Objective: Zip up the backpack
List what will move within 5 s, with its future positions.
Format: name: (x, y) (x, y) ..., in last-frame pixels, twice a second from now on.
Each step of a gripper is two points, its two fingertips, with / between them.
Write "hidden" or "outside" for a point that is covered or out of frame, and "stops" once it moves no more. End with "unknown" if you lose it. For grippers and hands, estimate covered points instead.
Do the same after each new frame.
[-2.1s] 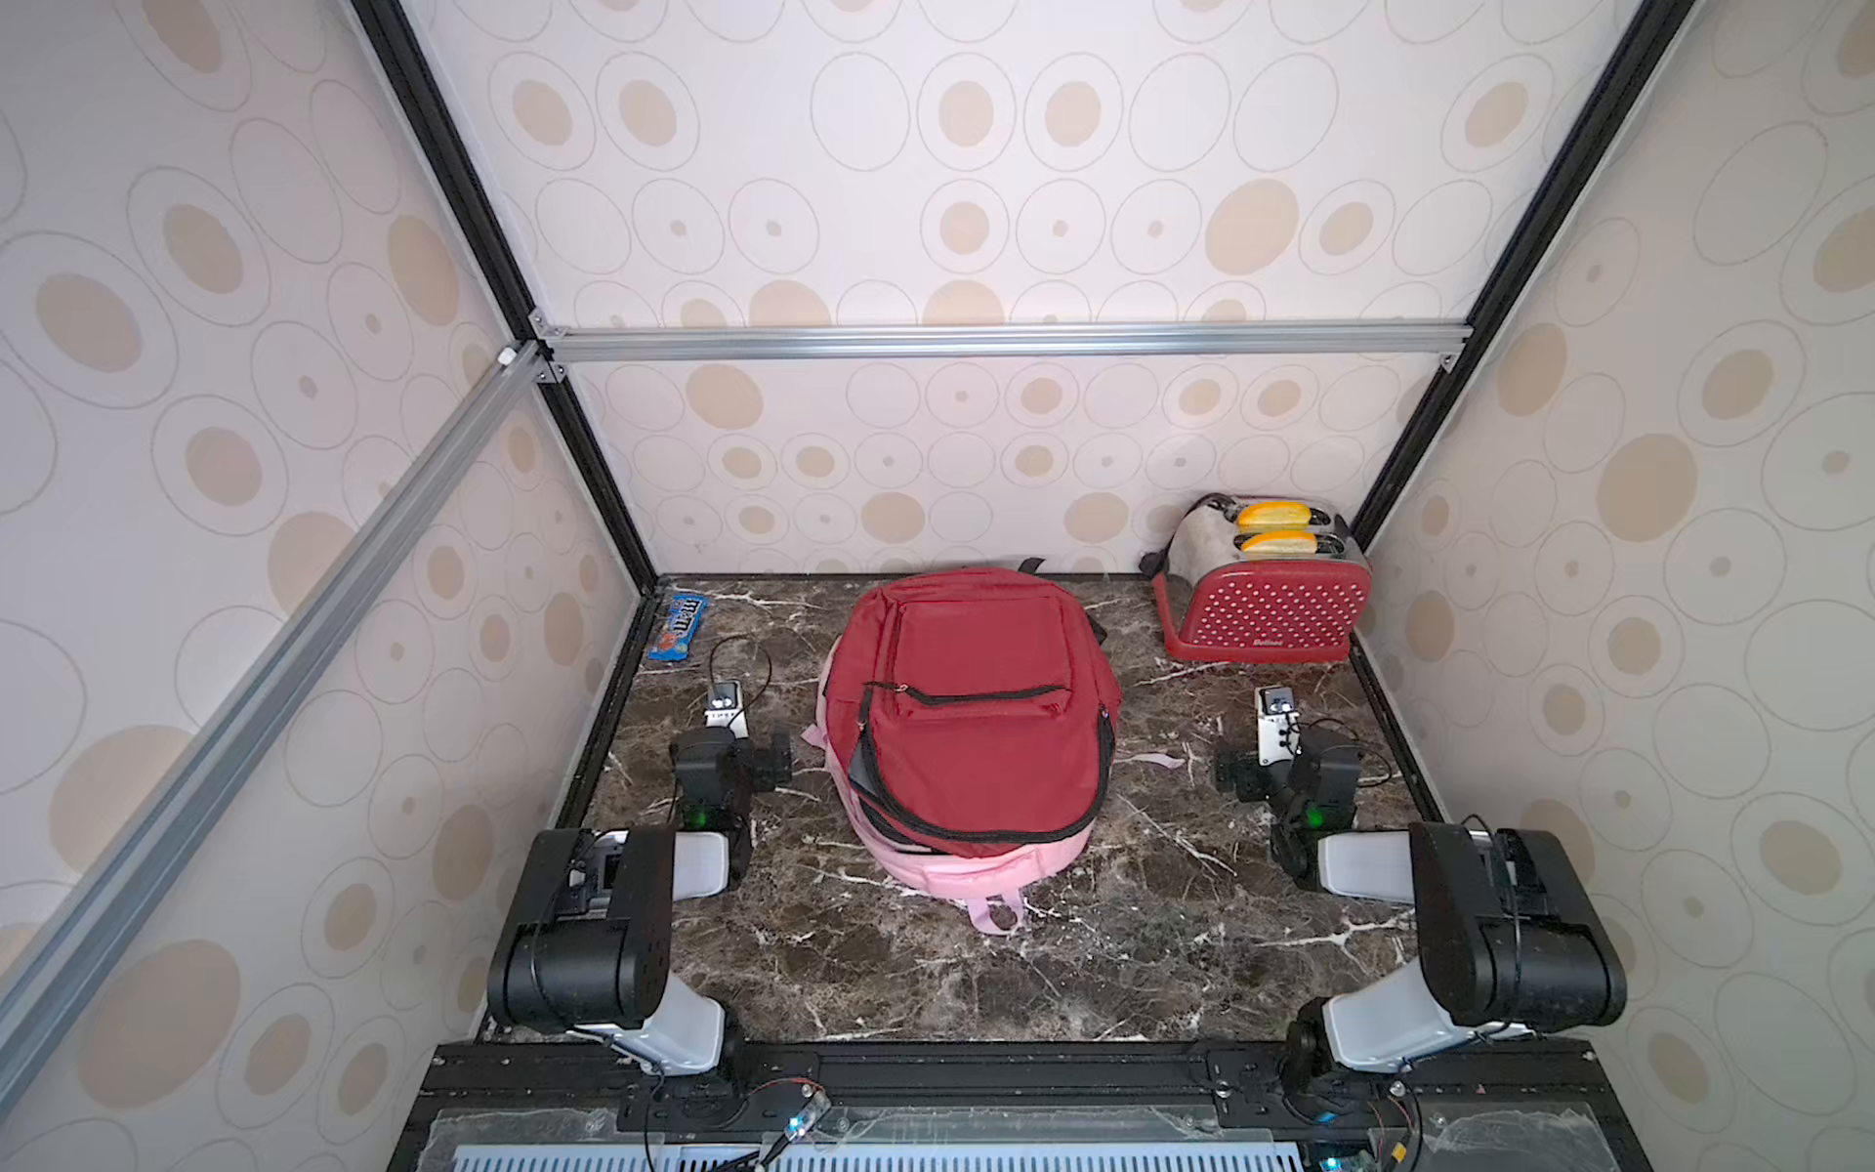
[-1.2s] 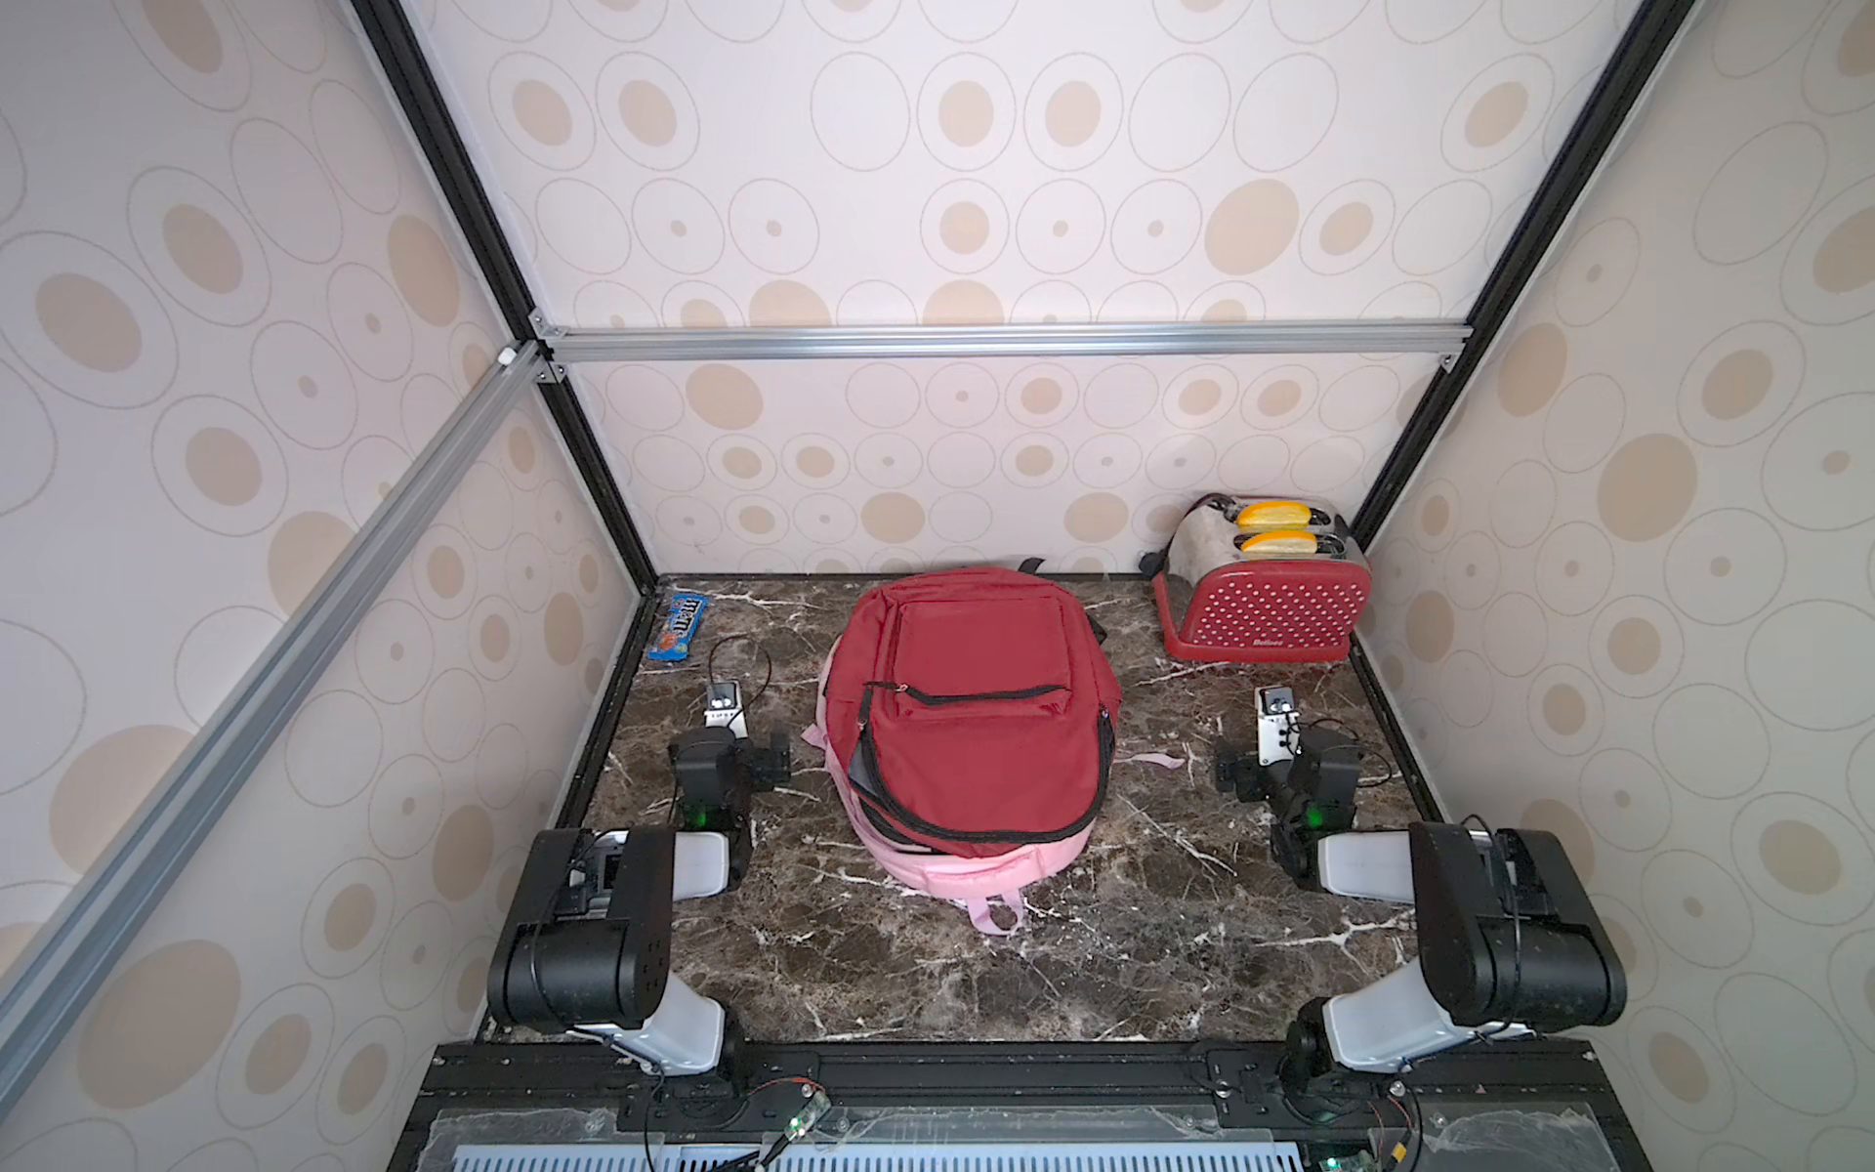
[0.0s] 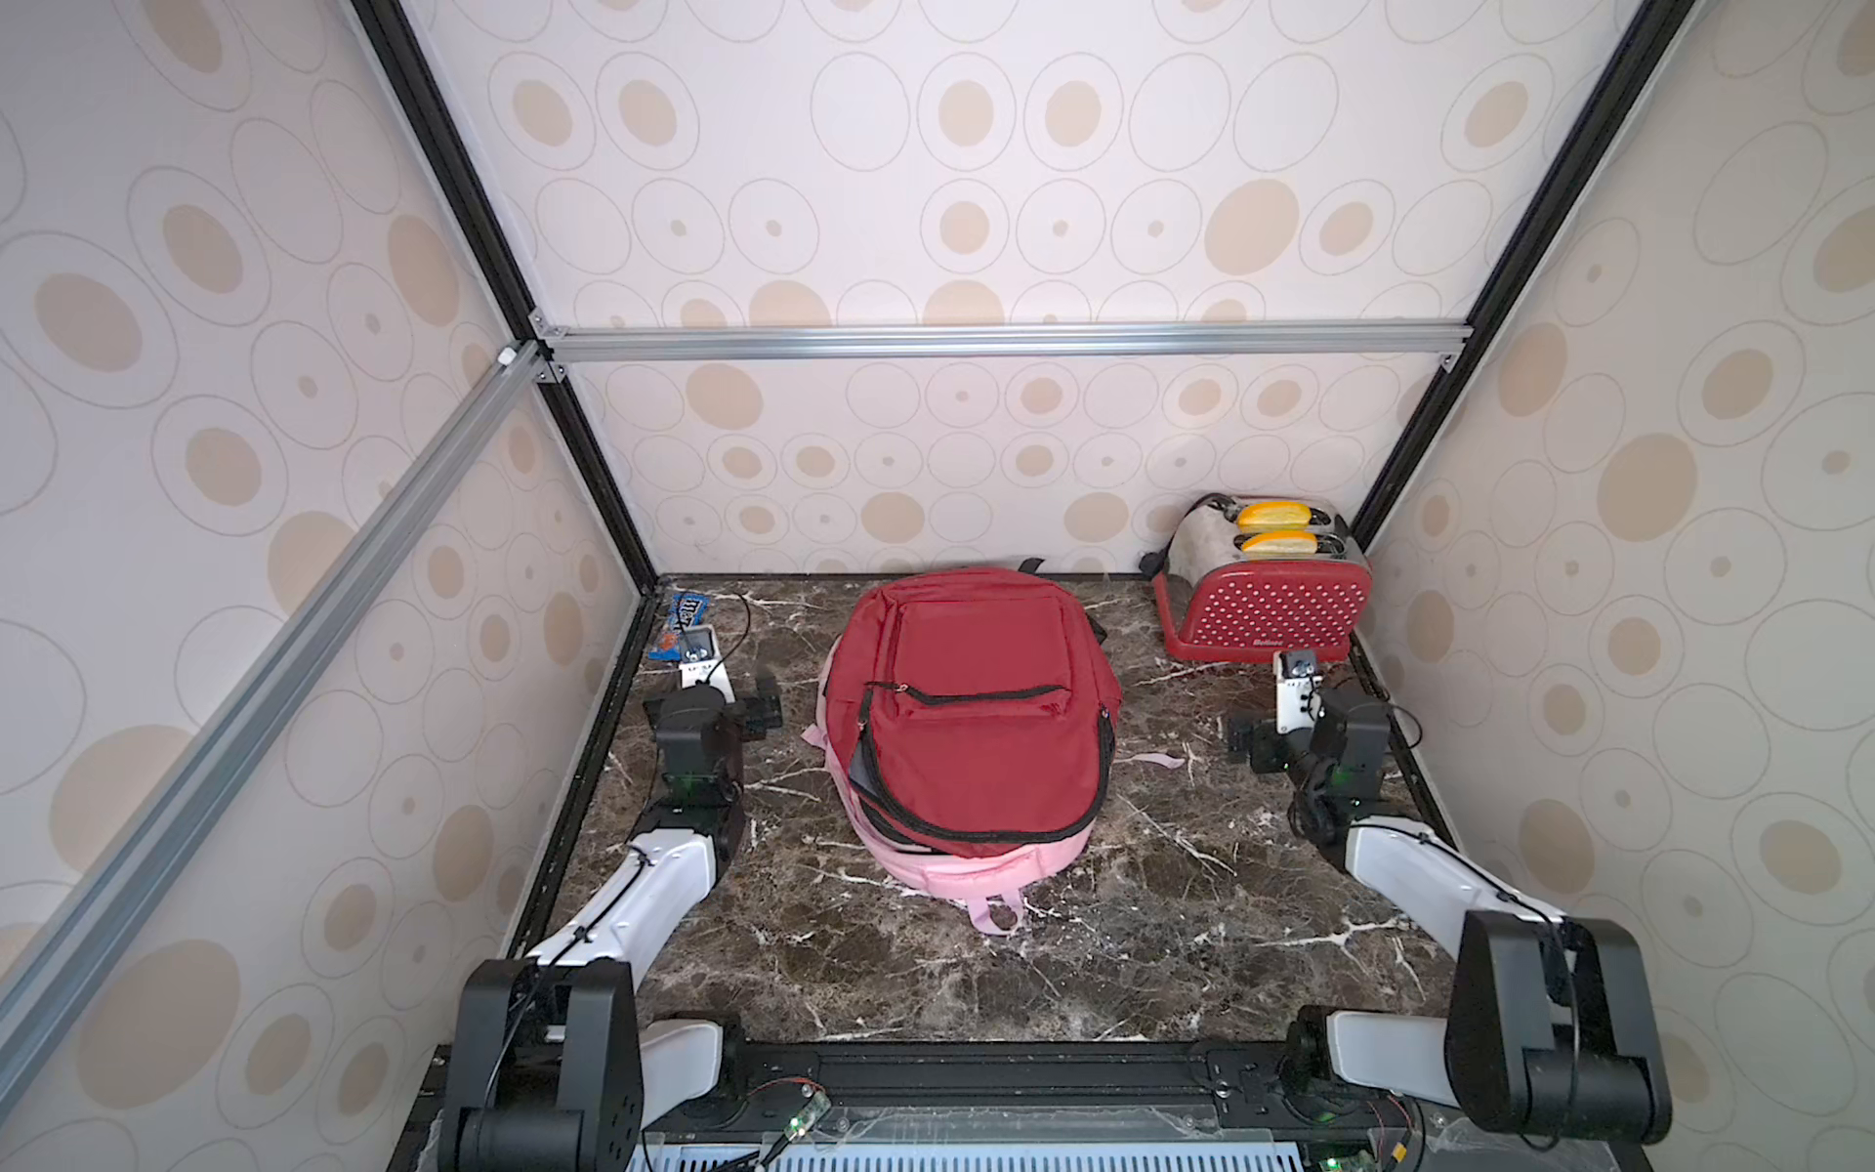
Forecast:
robot's left gripper: (681, 673)/(757, 659) (686, 627)/(754, 587) (734, 676)/(795, 639) (794, 697)/(854, 668) (807, 694)/(850, 667) (850, 687)/(876, 667) (862, 677)/(876, 664) (875, 666)/(876, 666) stops
robot's right gripper: (1233, 703)/(1306, 704) (1260, 661)/(1329, 695) (1199, 666)/(1282, 674) (1155, 662)/(1226, 662) (1117, 668)/(1170, 667) (1107, 674)/(1149, 680) (1091, 691)/(1103, 695) (1089, 672)/(1109, 674) (1105, 628)/(1143, 617) (942, 661)/(968, 635) (908, 664)/(926, 642)

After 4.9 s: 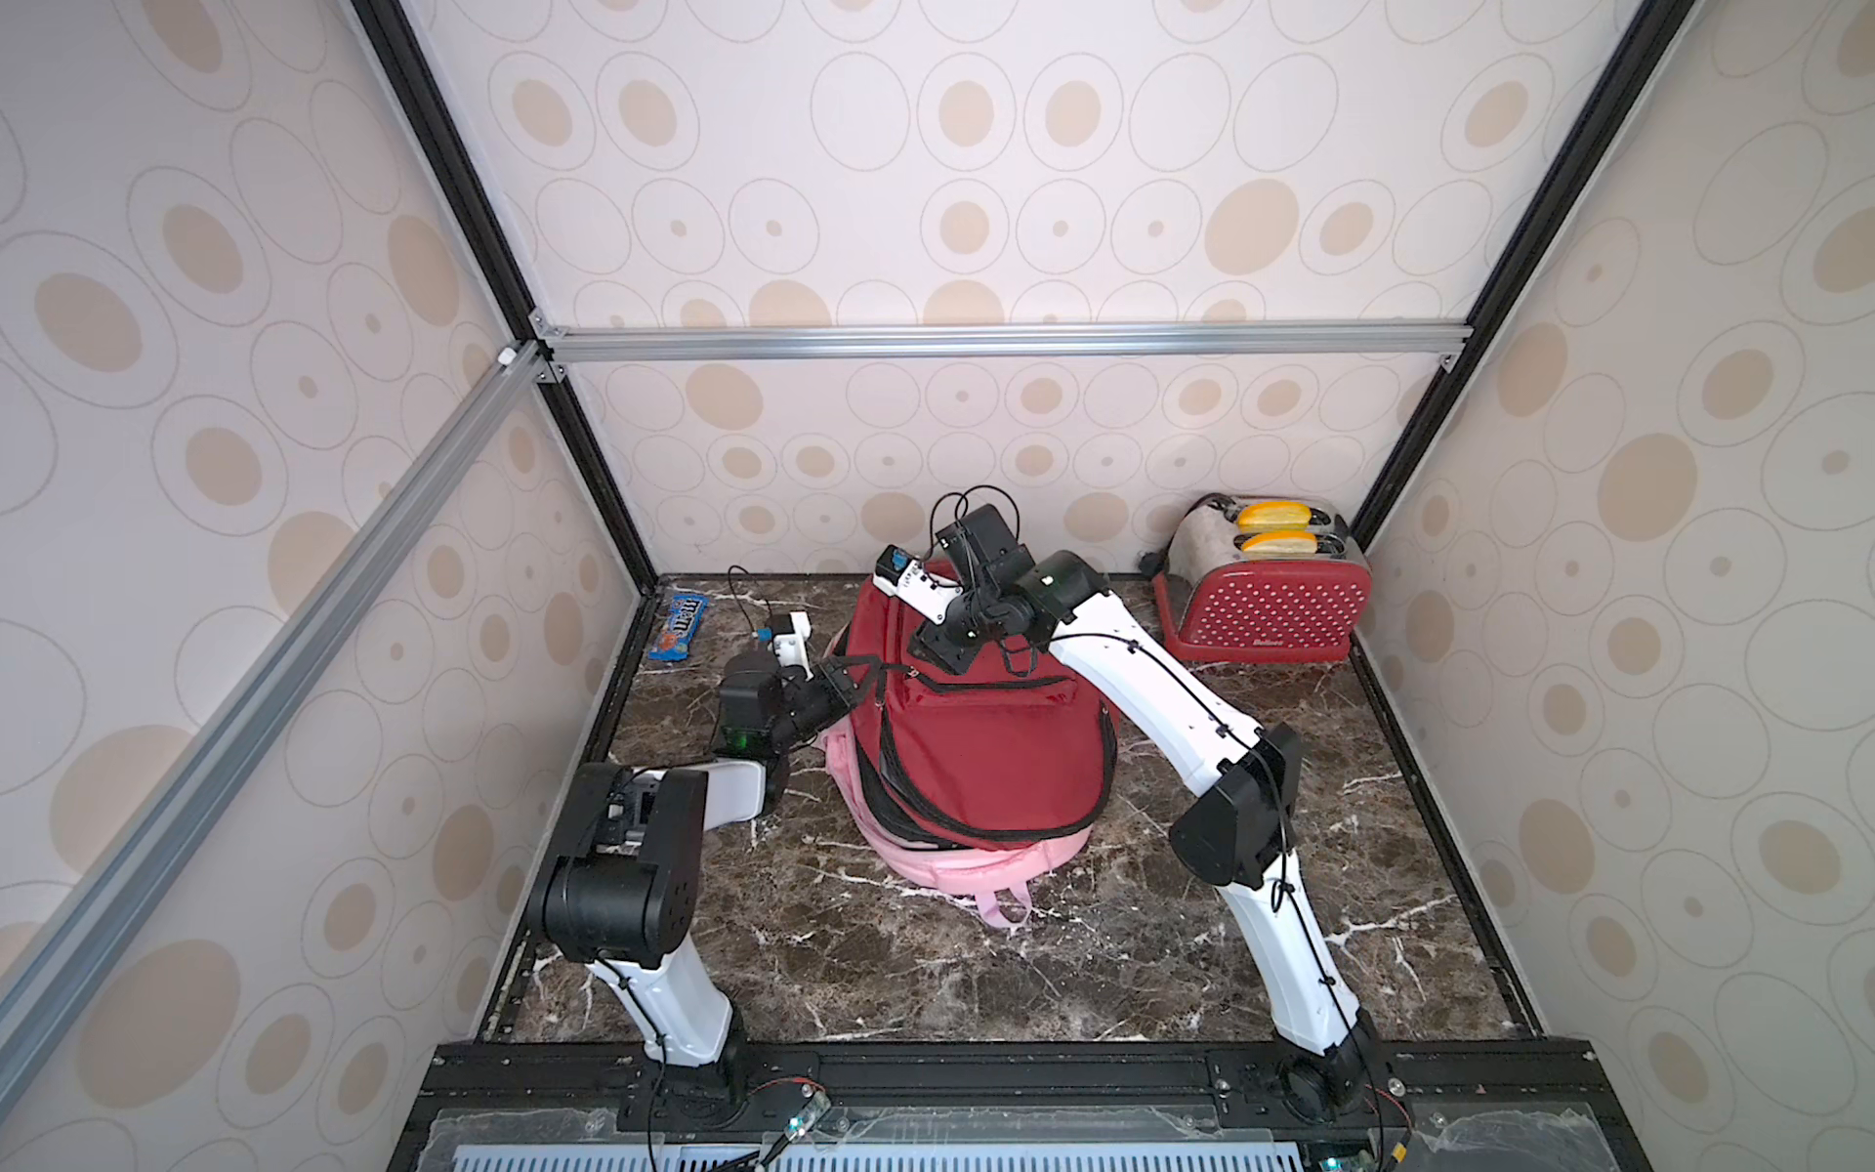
robot's right gripper: (908, 654)/(928, 631) (904, 683)/(920, 662) (900, 680)/(915, 660) (903, 681)/(911, 670) (917, 664)/(919, 662) (917, 665)/(918, 664) (937, 662)/(937, 662) (945, 671)/(946, 671) (946, 670)/(946, 670) (958, 682)/(958, 682) (964, 683)/(965, 683)

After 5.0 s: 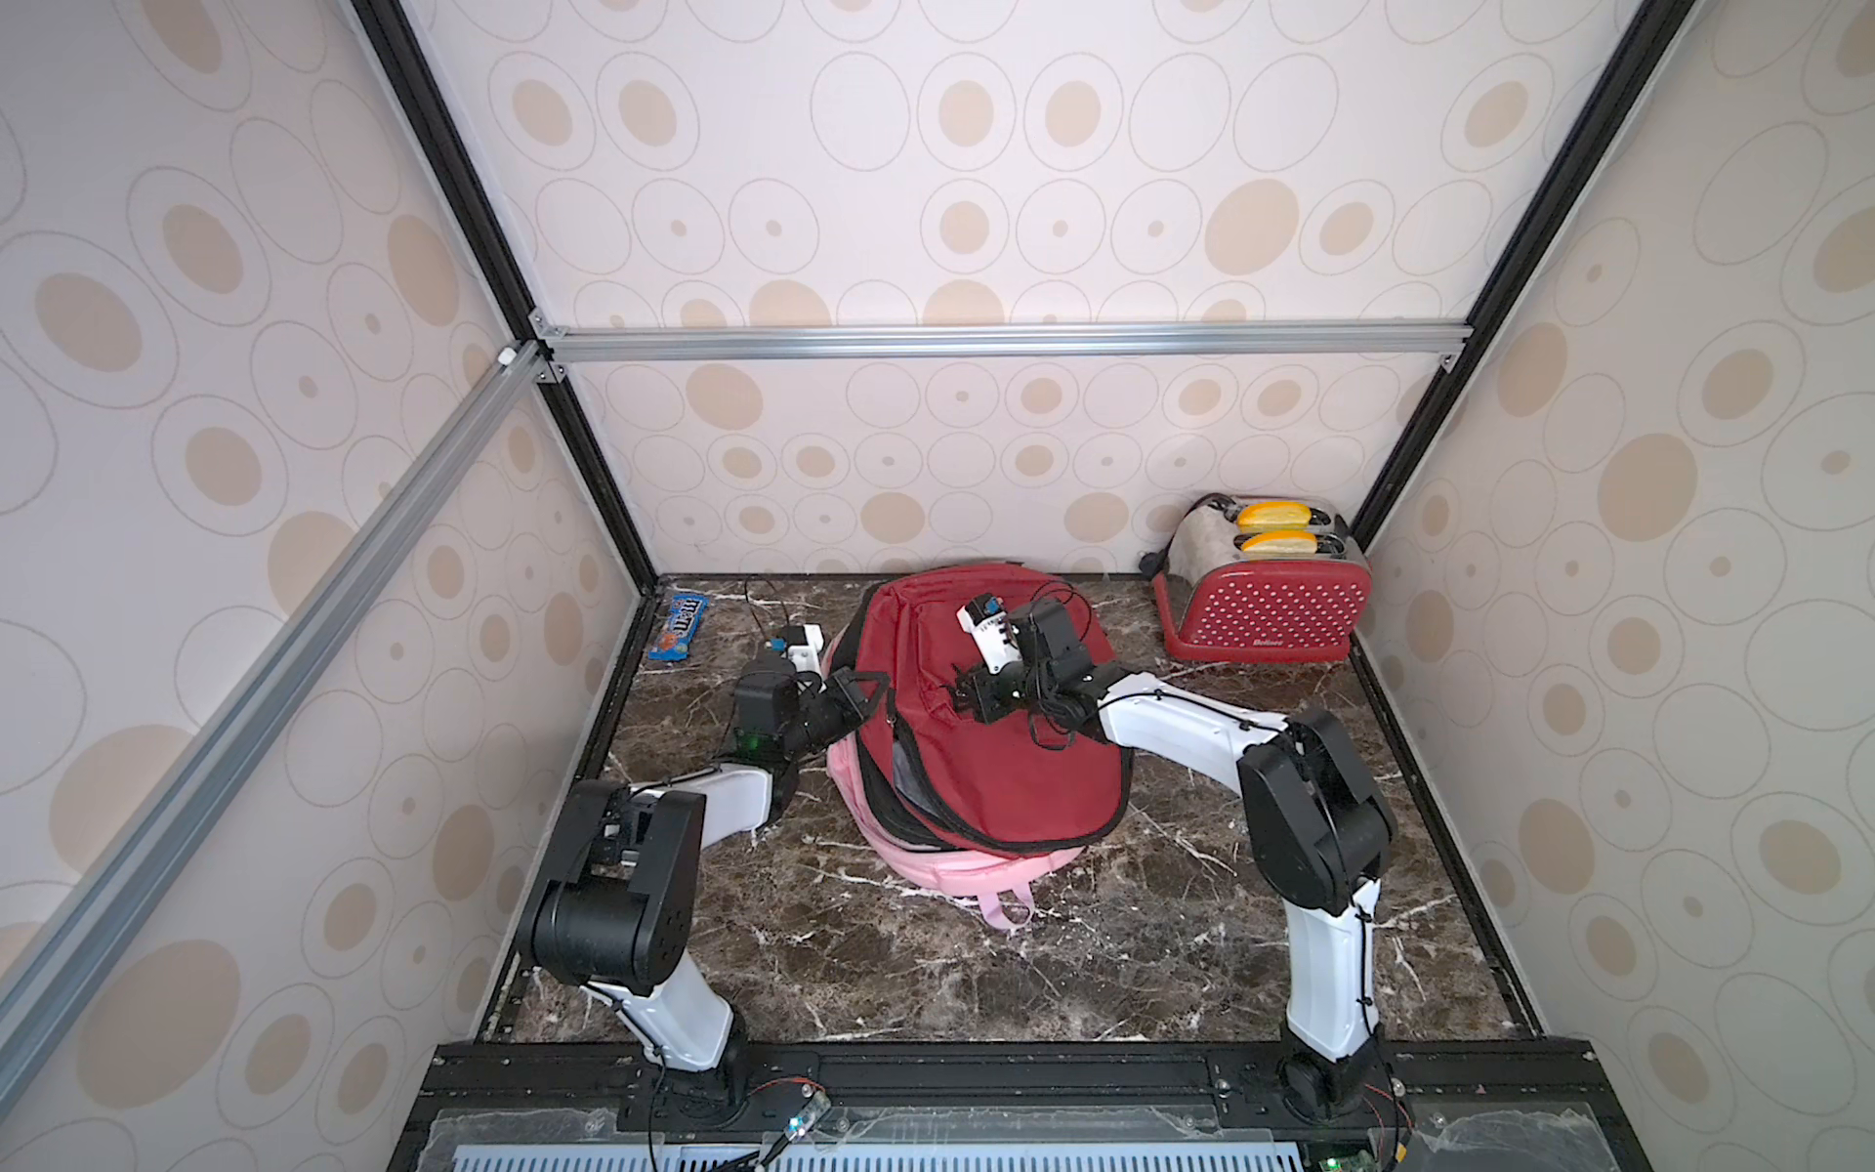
robot's left gripper: (880, 678)/(881, 677) (883, 676)/(893, 662) (902, 669)/(908, 658) (907, 674)/(924, 661) (904, 688)/(922, 676) (919, 689)/(921, 687) (901, 696)/(902, 695) (887, 702)/(888, 701) stops
robot's right gripper: (964, 683)/(965, 683) (952, 685)/(952, 685) (934, 685)/(934, 685) (938, 687)/(938, 687) (945, 690)/(946, 690) (950, 690)/(951, 690) (950, 696)/(951, 696) (950, 705)/(950, 704) (980, 694)/(980, 694) (1044, 678)/(1044, 678) (1056, 675)/(1082, 672)

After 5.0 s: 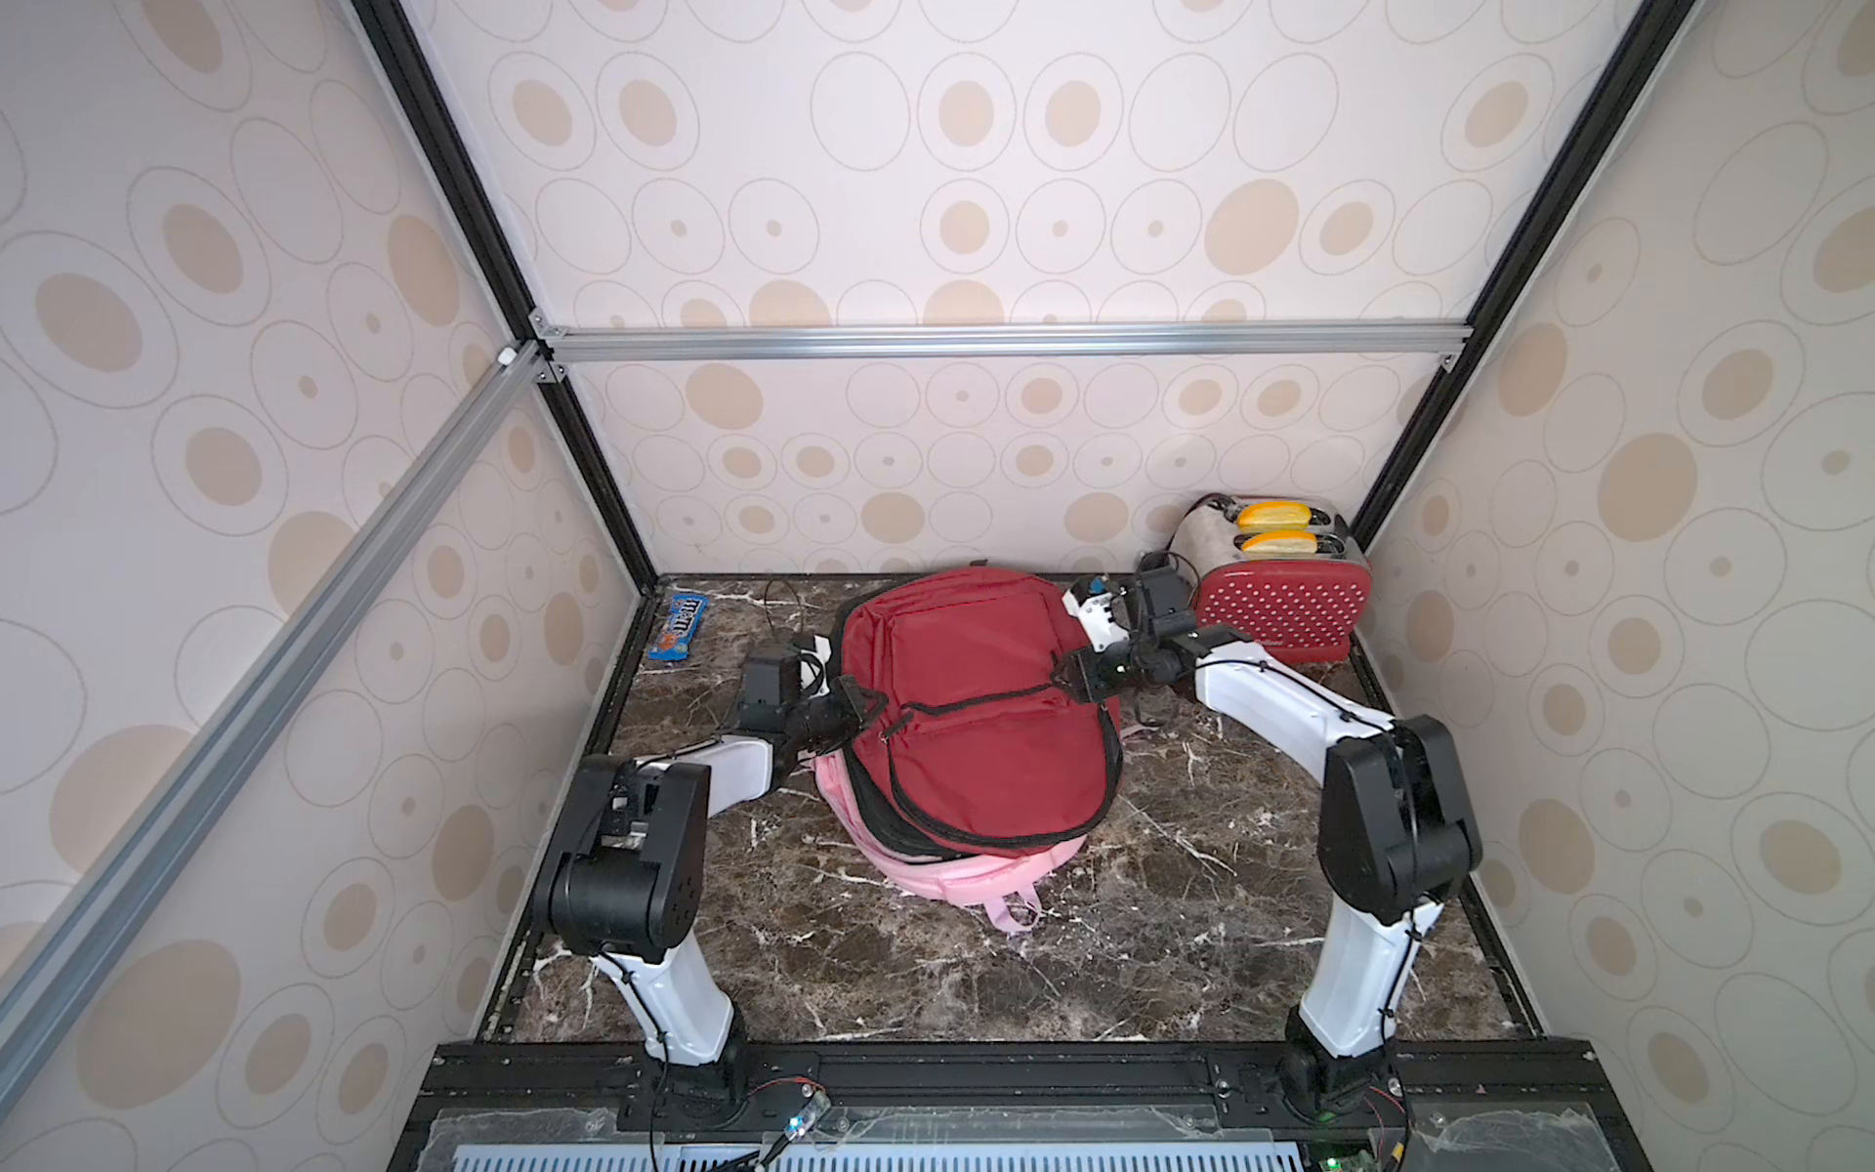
red backpack: (979, 703) (979, 694) (941, 674) (848, 686) (857, 707) (862, 714) (867, 726) (882, 735) (906, 745) stops
black backpack: (958, 724) (952, 721) (949, 718) (946, 715) (946, 714) (949, 710) (991, 697) (1081, 668) (998, 653) (986, 747) (985, 768)
pink backpack: (958, 762) (955, 759) (955, 759) (958, 759) (958, 759) (963, 761) (998, 771) (1063, 774) stops
robot's left gripper: (878, 700)/(879, 699) (883, 679)/(885, 676) (841, 633)/(842, 632) (766, 647)/(767, 646) (758, 669)/(760, 669) (762, 682)/(763, 681) (766, 698)/(767, 698) (781, 705)/(782, 704) (826, 721)/(827, 719) (805, 784)/(827, 762) (753, 752)/(804, 710)
robot's right gripper: (1056, 675)/(1082, 672) (1137, 683)/(1167, 690) (1134, 697)/(1160, 709) (1085, 653)/(1108, 663) (1031, 676)/(1053, 686) (1019, 672)/(1020, 672) (1031, 637)/(1033, 637) (1101, 614)/(1104, 613) (1096, 587)/(1098, 585) (1079, 739)/(1081, 740) (1083, 729)/(1085, 730)

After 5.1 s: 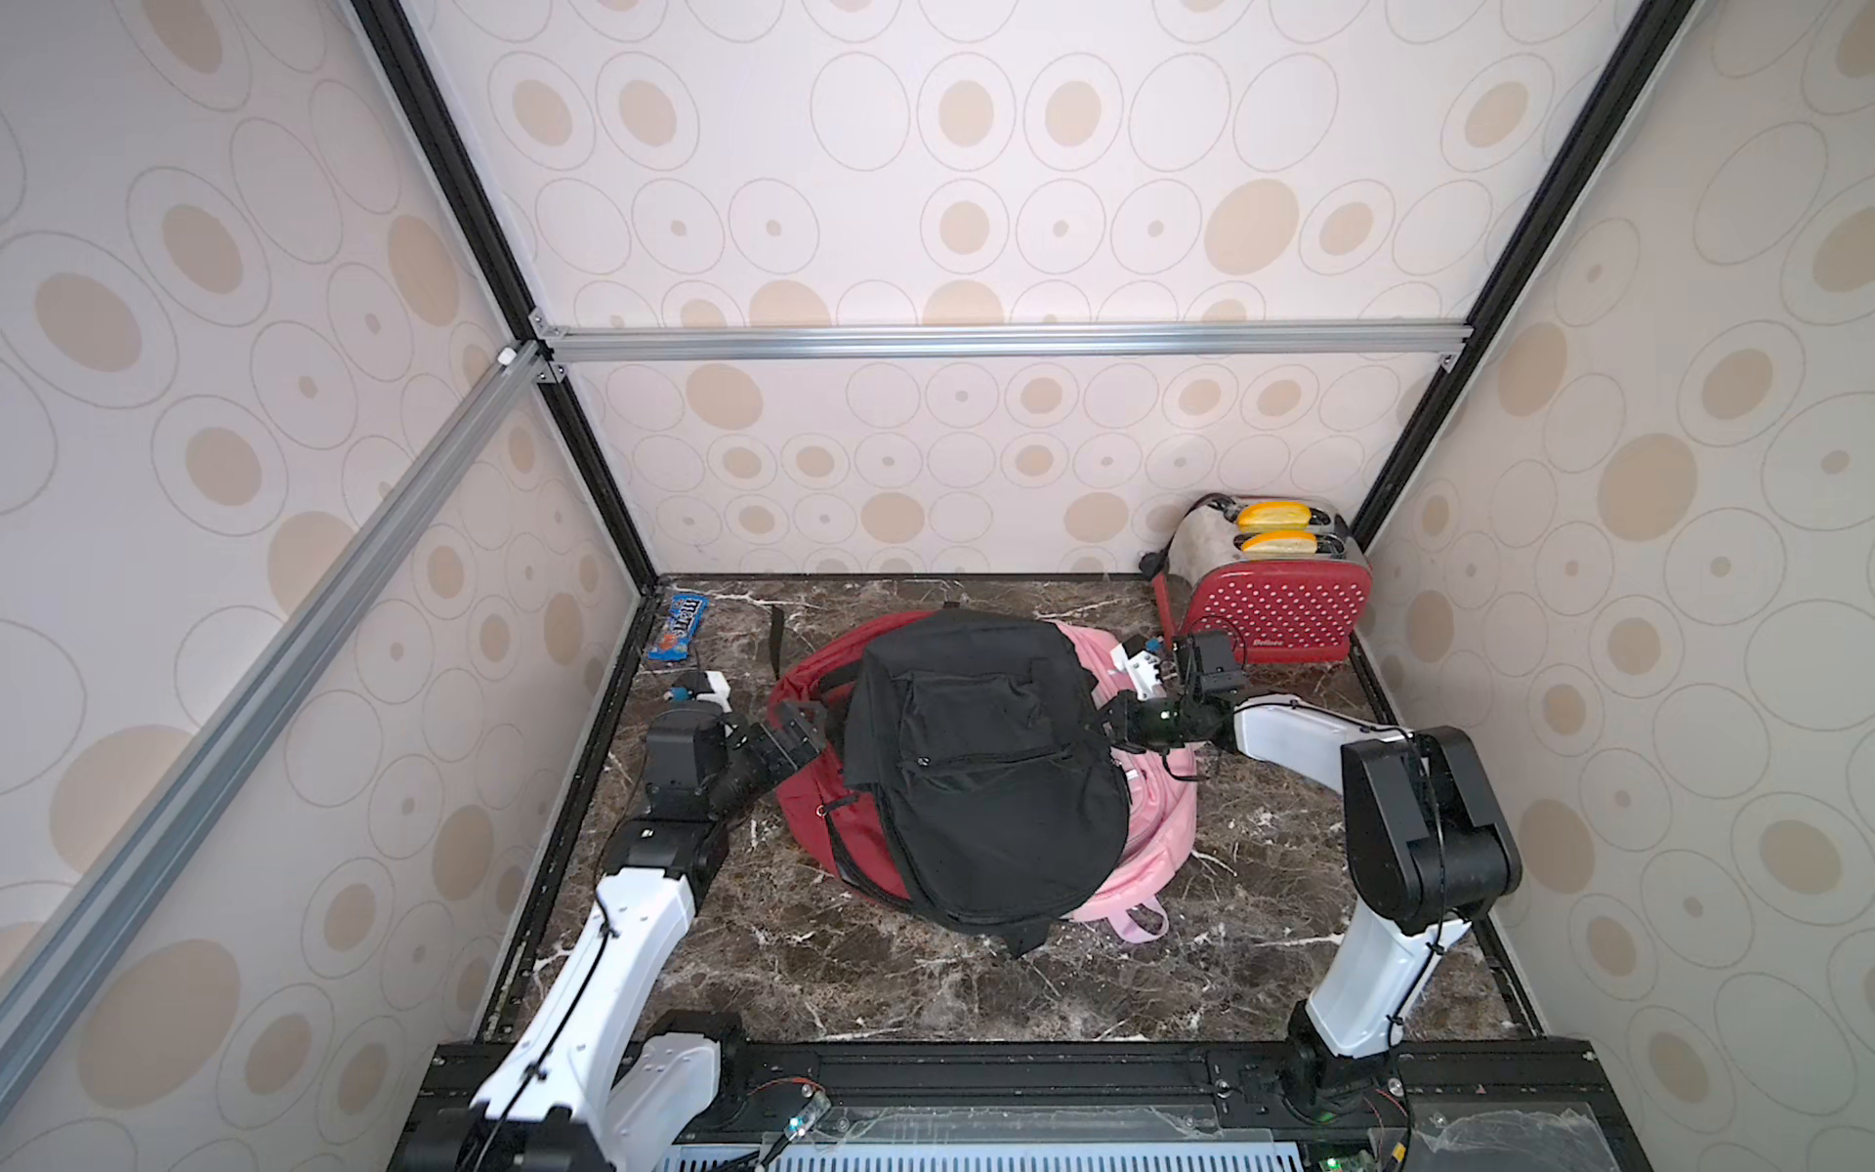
robot's left gripper: (776, 749)/(822, 708) (844, 758)/(877, 718) (875, 761)/(904, 728) (897, 751)/(908, 737) (905, 747)/(906, 745) (895, 756)/(897, 755) stops
robot's right gripper: (1083, 730)/(1085, 731) (1080, 728)/(1081, 729) (1078, 727)/(1079, 728) (1078, 727)/(1080, 728) (1091, 707)/(1117, 717) (1007, 706)/(1011, 705) (977, 772)/(979, 772) (962, 785)/(984, 781) (950, 769)/(973, 768) (950, 754)/(970, 755) (941, 761)/(959, 761)

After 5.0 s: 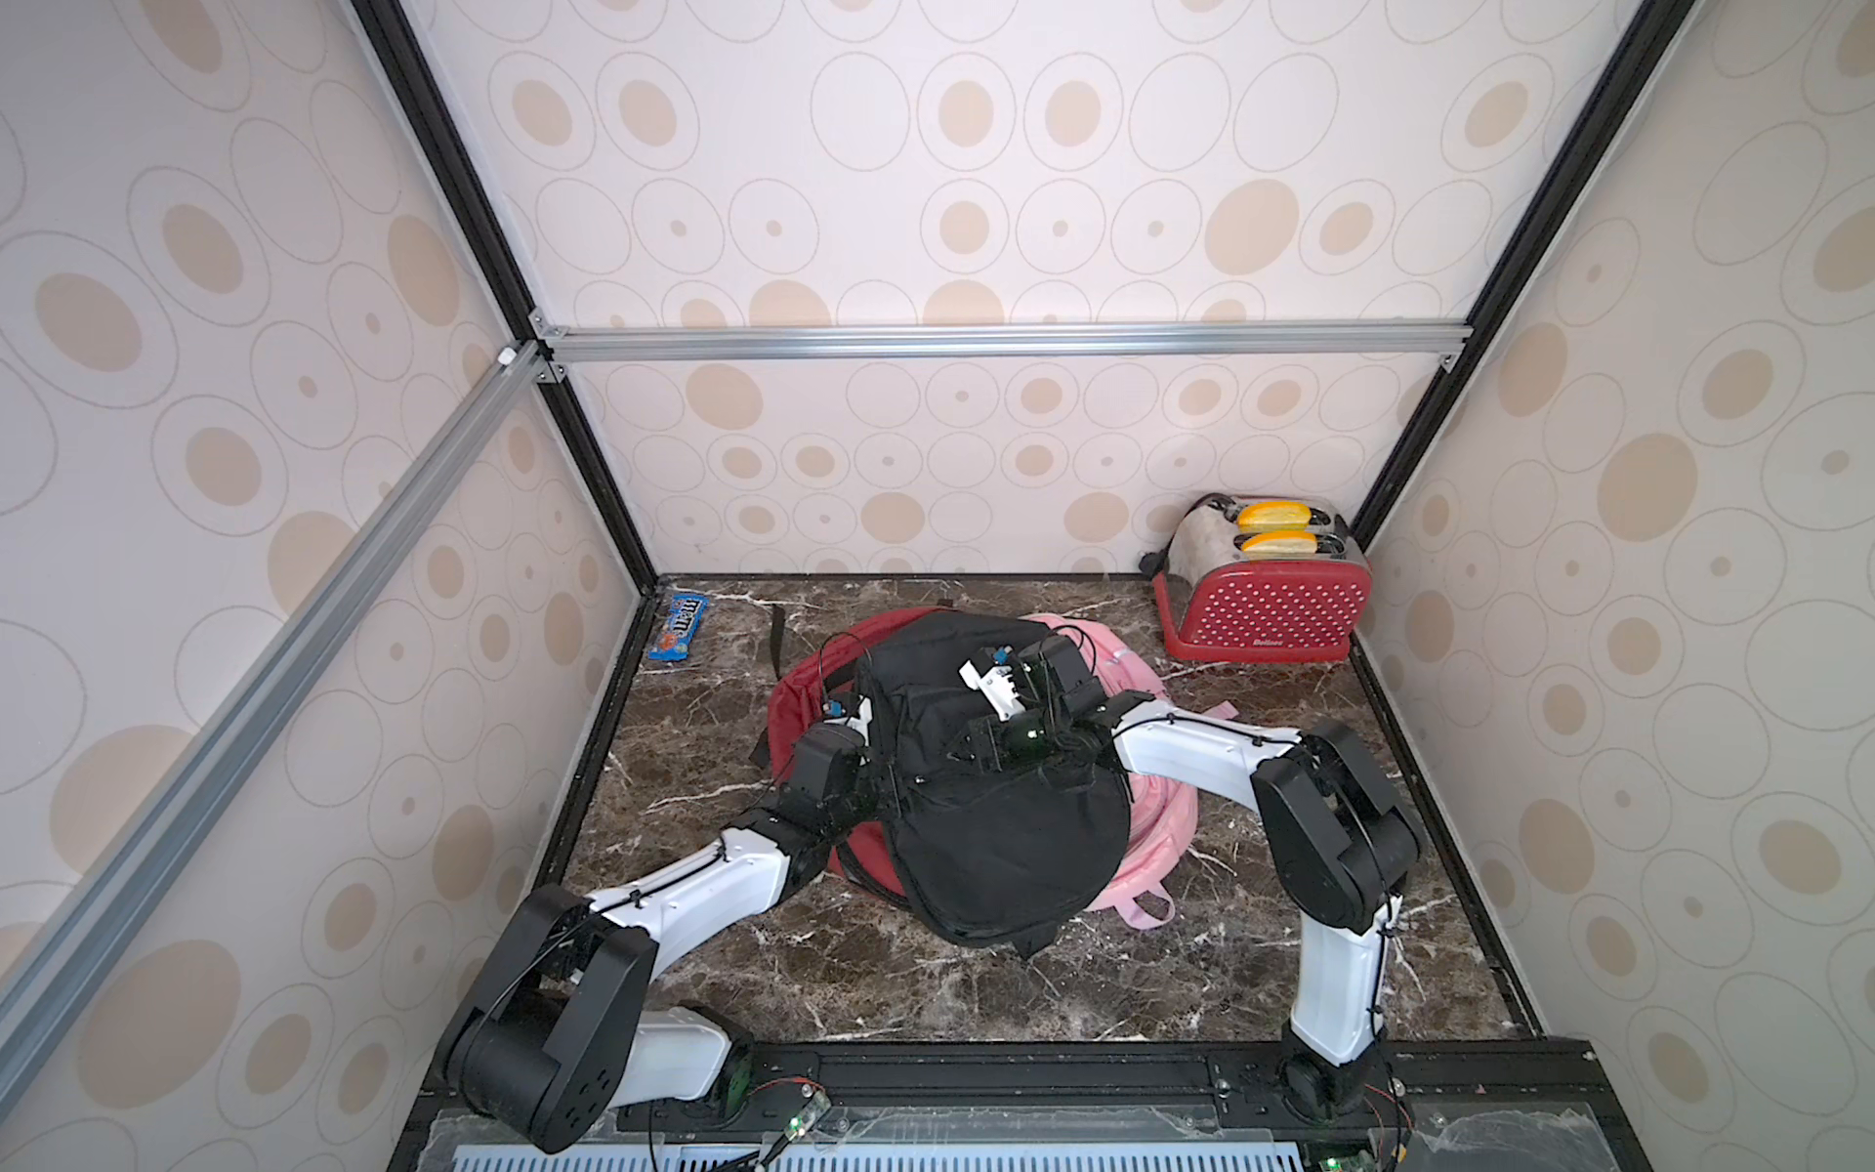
black backpack: (993, 771) (993, 773) (993, 774) (1001, 776) (1002, 776) (1002, 776) (1002, 776) (1002, 776) (1002, 776) (1005, 769) (1002, 705)
robot's left gripper: (900, 769)/(903, 768) (899, 770)/(902, 769) (900, 770)/(903, 769) (906, 770)/(908, 769) (906, 770)/(909, 770) (906, 771)/(909, 771) (906, 771)/(909, 770) (906, 771)/(909, 771) (906, 771)/(909, 770) (906, 759)/(909, 759) (912, 641)/(915, 640)
robot's right gripper: (943, 760)/(960, 760) (935, 770)/(943, 770) (946, 775)/(946, 775) (959, 778)/(959, 778) (972, 774)/(972, 774) (1017, 762)/(1017, 762) (1075, 735)/(1075, 735) (1093, 727)/(1116, 731) (1091, 672)/(1114, 680) (1082, 674)/(1082, 674) (1129, 657)/(1129, 657)

